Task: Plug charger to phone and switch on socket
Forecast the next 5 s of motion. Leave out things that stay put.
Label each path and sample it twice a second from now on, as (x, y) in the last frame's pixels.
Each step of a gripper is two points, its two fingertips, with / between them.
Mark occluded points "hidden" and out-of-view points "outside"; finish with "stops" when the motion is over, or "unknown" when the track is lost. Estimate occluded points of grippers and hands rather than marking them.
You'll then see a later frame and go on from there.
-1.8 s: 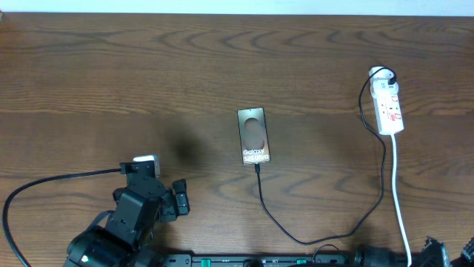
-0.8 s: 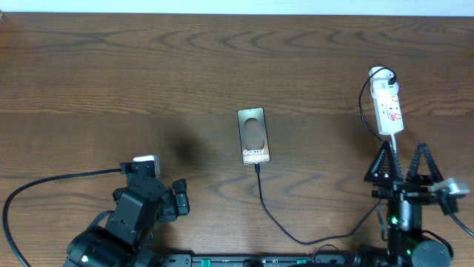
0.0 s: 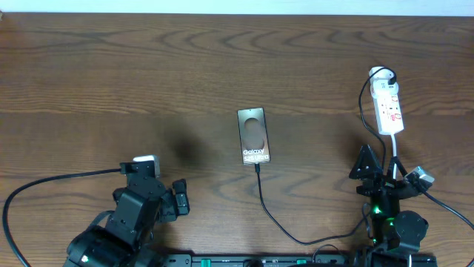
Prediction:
robot's left gripper: (145, 185)/(185, 182) (145, 185)/(185, 182) (145, 185)/(185, 182) (145, 185)/(185, 182) (145, 185)/(185, 182) (145, 185)/(185, 182) (145, 185)/(185, 182) (142, 185)/(182, 182) (133, 185)/(172, 177) (113, 188)/(152, 175) (107, 184)/(143, 169)
robot's right gripper: (366, 146)/(391, 157) (364, 147)/(390, 157) (340, 150)/(366, 154) (336, 153)/(373, 151) stops

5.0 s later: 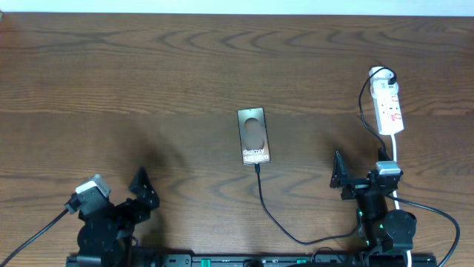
robot's left gripper: (107, 184)/(143, 169) (112, 157)/(148, 148) (112, 152)/(152, 146) (116, 151)/(156, 146) (123, 149)/(164, 150) (128, 149)/(168, 152) stops

